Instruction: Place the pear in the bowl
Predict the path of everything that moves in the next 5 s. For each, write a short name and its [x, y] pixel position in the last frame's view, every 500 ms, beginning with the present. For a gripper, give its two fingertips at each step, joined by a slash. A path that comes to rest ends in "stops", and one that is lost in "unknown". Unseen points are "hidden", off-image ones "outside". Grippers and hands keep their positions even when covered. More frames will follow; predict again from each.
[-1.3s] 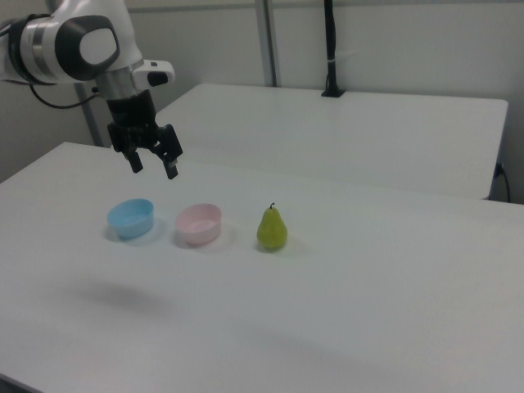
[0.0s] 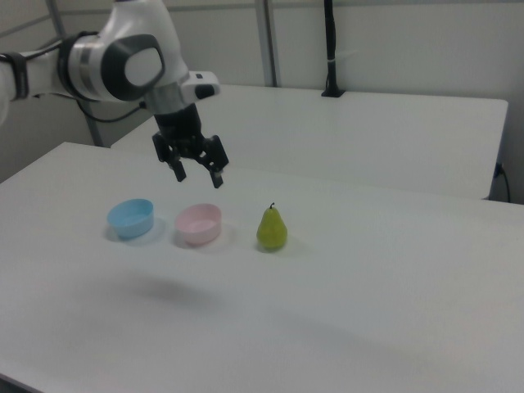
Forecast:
green pear: [272, 229] [272, 229] [272, 229] [272, 230] [272, 223] [272, 210] [258, 206] [232, 209] [207, 212] [198, 220] [197, 222]
gripper: [218, 185]/[185, 180] [254, 200]/[221, 196] [282, 218]/[251, 214] [288, 231]/[257, 227] [286, 229]/[266, 226] [287, 211]/[267, 209] [249, 196]/[230, 194] [207, 201]/[190, 197] [211, 212]/[194, 208] [210, 217]/[190, 212] [211, 201]/[184, 194]

